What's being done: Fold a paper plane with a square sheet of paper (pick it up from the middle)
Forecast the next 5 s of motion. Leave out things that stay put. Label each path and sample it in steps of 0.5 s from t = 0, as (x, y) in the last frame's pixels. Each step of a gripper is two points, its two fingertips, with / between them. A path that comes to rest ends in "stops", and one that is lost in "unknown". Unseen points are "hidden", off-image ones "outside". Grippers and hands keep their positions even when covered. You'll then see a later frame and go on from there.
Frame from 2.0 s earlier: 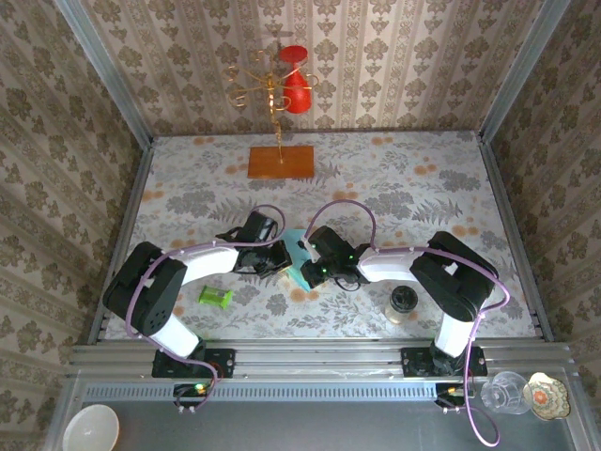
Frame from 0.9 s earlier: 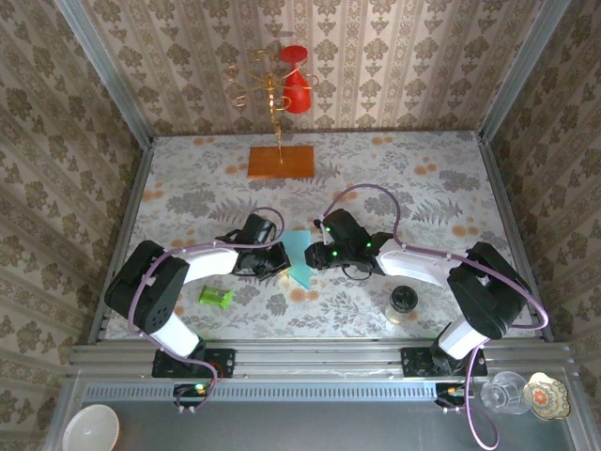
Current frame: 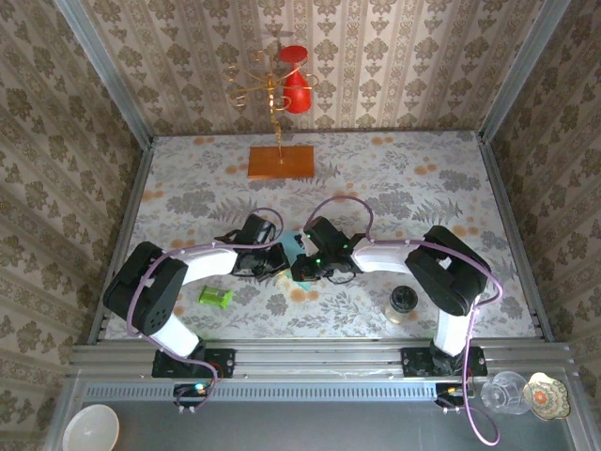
robot's left gripper: (287, 267)/(287, 267) (285, 267)/(286, 267) (285, 268)/(285, 268) (285, 268)/(285, 267) (285, 268)/(286, 267) (289, 262)/(290, 262) (295, 267)/(296, 267) (294, 269)/(294, 269) (282, 263)/(282, 263) (266, 254)/(266, 254) (257, 242)/(262, 238)
robot's right gripper: (294, 275)/(294, 275) (295, 278)/(295, 278) (300, 283)/(301, 282) (318, 292)/(318, 291) (300, 277)/(301, 277) (302, 279)/(302, 278) (302, 279)/(302, 279) (303, 279)/(303, 279) (304, 280)/(305, 280) (303, 279)/(304, 279) (301, 261)/(310, 261)

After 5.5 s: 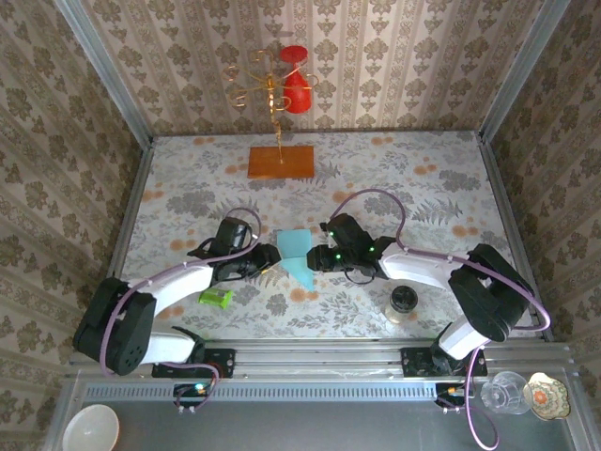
robot's left gripper: (272, 263)/(280, 258) (275, 263)/(284, 256) (279, 265)/(287, 258) (282, 262)/(289, 255) (286, 256)/(292, 250) (287, 255)/(291, 250) (288, 254)/(289, 253) stops
robot's right gripper: (310, 259)/(320, 259) (296, 272)/(302, 270) (302, 270)/(308, 270) (302, 270)/(308, 270) (302, 269)/(307, 270) (302, 269)/(308, 269) (303, 268)/(311, 269) (306, 270)/(317, 265) (297, 273)/(308, 267) (298, 271)/(309, 265) (300, 269)/(309, 263)

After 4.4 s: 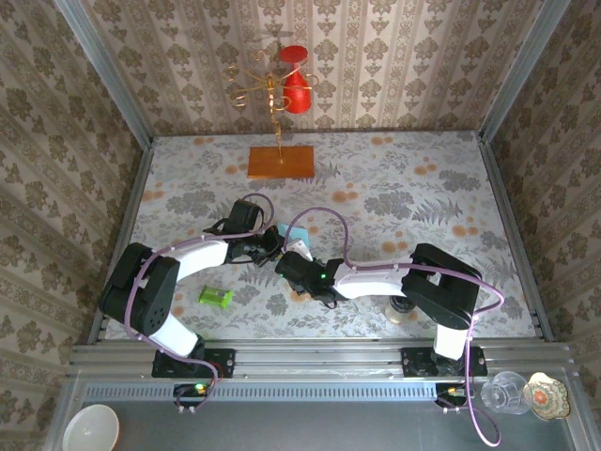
light blue paper: (294, 250) (293, 251) (292, 252) (293, 252) (293, 252) (292, 253) (287, 255) (281, 258) stops
robot's left gripper: (289, 250)/(289, 249) (289, 250)/(289, 249) (289, 250)/(289, 249) (289, 250)/(289, 249) (289, 250)/(289, 249) (288, 249)/(290, 248) (264, 241)/(270, 234) (252, 254)/(259, 246) (266, 268)/(276, 260) stops
robot's right gripper: (298, 272)/(309, 265) (300, 269)/(309, 263) (302, 267)/(308, 263) (301, 268)/(310, 262) (301, 270)/(309, 263) (303, 269)/(308, 265) (301, 275)/(304, 272) (294, 275)/(297, 273) stops

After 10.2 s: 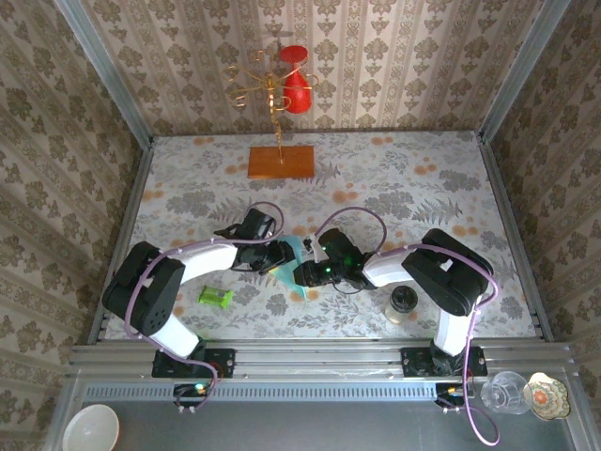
robot's left gripper: (277, 266)/(291, 259) (277, 266)/(292, 259) (277, 265)/(293, 257) (284, 250)/(293, 245) (295, 253)/(297, 252) stops
robot's right gripper: (295, 275)/(299, 275) (297, 274)/(301, 274) (301, 274)/(302, 274) (301, 273)/(303, 273) (302, 273)/(304, 273) (301, 272)/(305, 273) (310, 267)/(319, 268) (304, 274)/(314, 274) (305, 276)/(312, 276) (301, 276)/(308, 277) (300, 281)/(306, 281)

